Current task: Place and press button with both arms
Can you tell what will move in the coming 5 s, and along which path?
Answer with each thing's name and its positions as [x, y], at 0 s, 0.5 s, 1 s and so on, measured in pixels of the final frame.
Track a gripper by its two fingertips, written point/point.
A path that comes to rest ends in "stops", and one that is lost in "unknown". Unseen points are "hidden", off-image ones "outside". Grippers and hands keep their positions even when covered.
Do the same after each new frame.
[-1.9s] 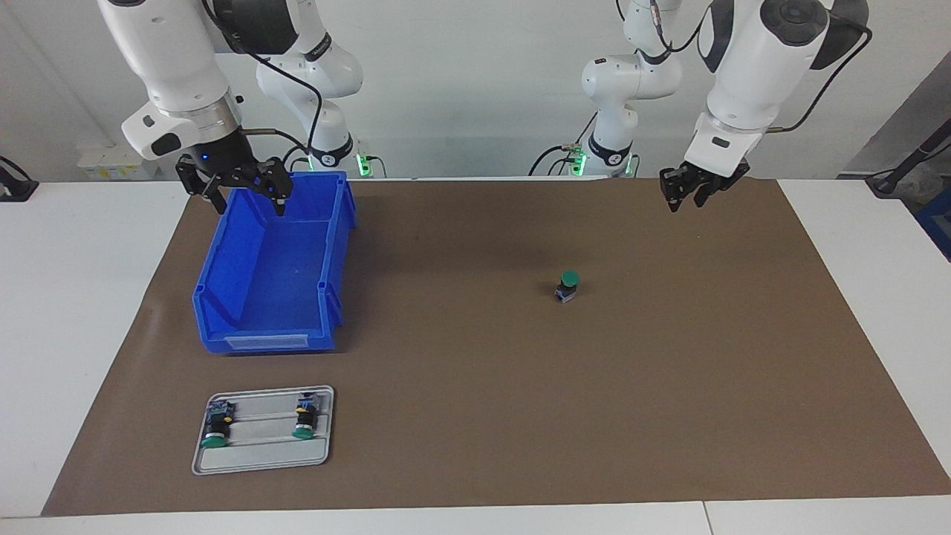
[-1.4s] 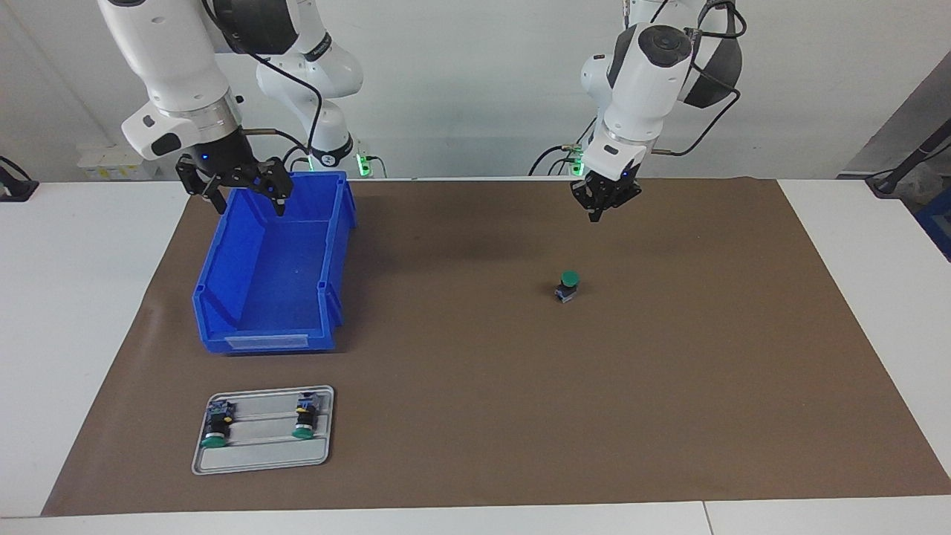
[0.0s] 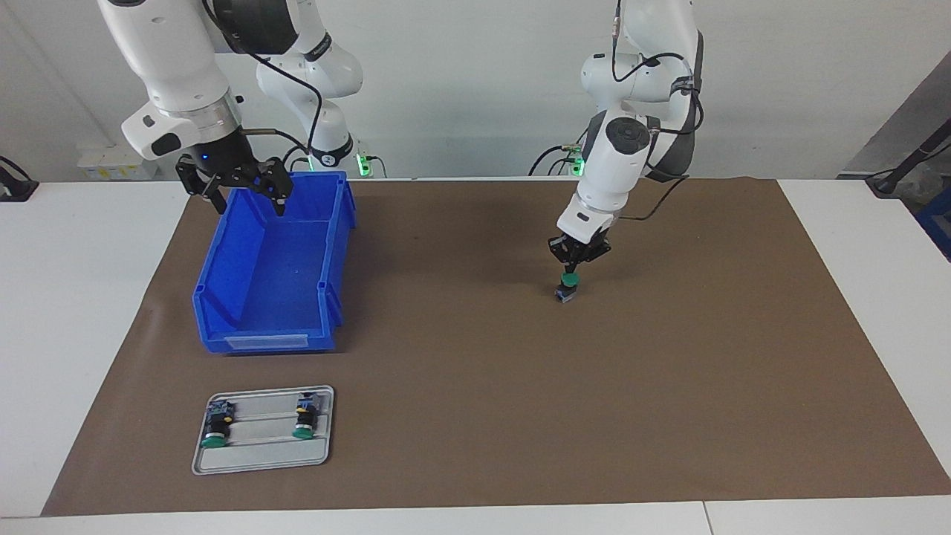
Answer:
robot's left gripper: [568, 270]/[569, 270] [567, 270]/[567, 270] [567, 271]/[567, 271] [604, 266]/[604, 266] [701, 246]/[701, 246] [708, 226]/[732, 225] [699, 217]/[748, 216] [698, 213]/[748, 212] [706, 230]/[754, 228] stops
robot's right gripper: [225, 209]/[279, 212] [225, 209]/[279, 212] [225, 209]/[279, 212] [226, 209]/[280, 211] [258, 212]/[311, 214] [351, 222]/[401, 223] [447, 250]/[490, 255] [509, 256]/[548, 265] [545, 273]/[583, 281] [549, 274]/[585, 281] [553, 281]/[584, 287]

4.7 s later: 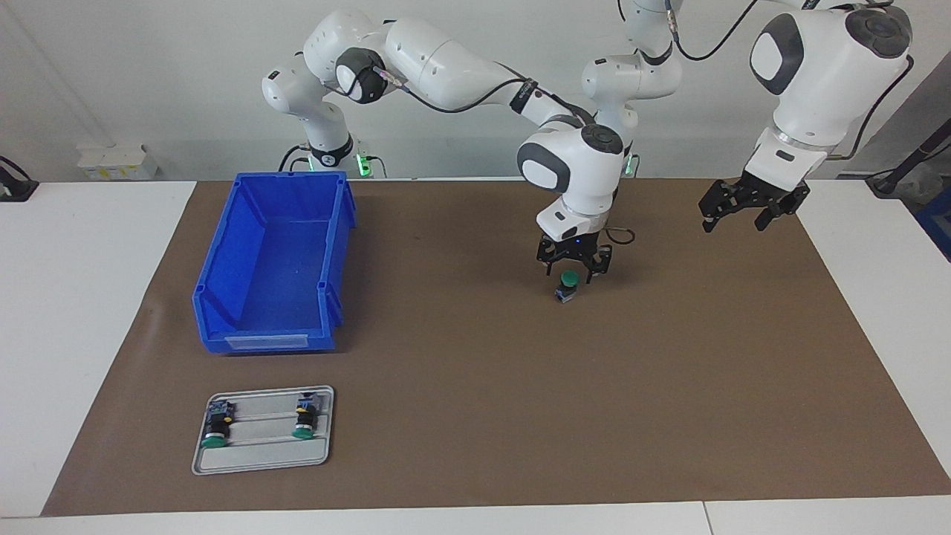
green push button: [568, 287] [568, 286] [569, 285] [504, 276] [423, 266] [346, 263] [295, 272] [277, 289] [281, 304] stops
robot's right gripper: [548, 276]/[583, 284] [555, 282]/[581, 287] [560, 285]/[576, 289] [530, 289]/[547, 295] [424, 265]/[437, 275] [333, 249]/[342, 261] [279, 269]/[289, 280] [265, 281]/[276, 292] [272, 300]/[282, 309] [268, 297]/[285, 314] [249, 276]/[281, 295]

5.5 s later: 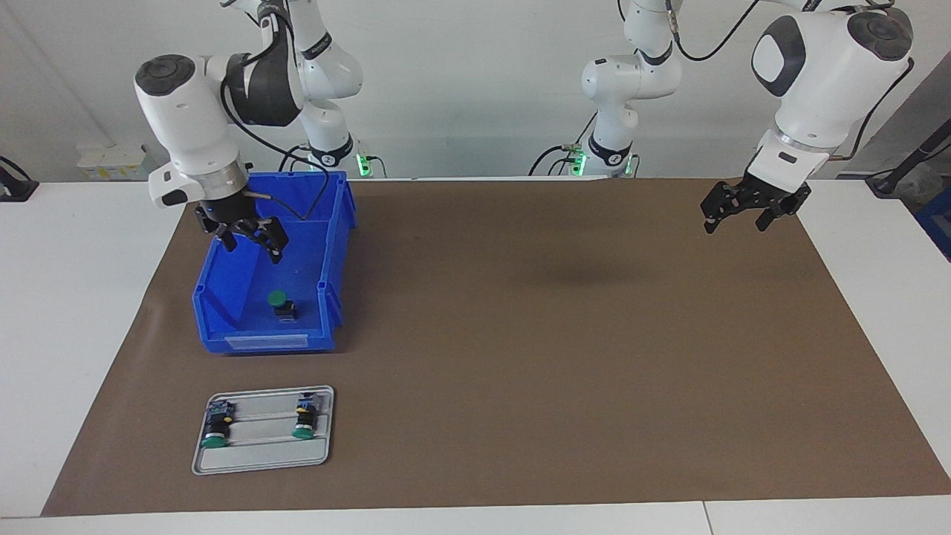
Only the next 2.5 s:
robot's right gripper: [226, 242]/[271, 251] [190, 215]/[242, 224] [187, 202]/[240, 207] [194, 192]/[247, 196] [197, 194]/[250, 198] [201, 196]/[255, 199]

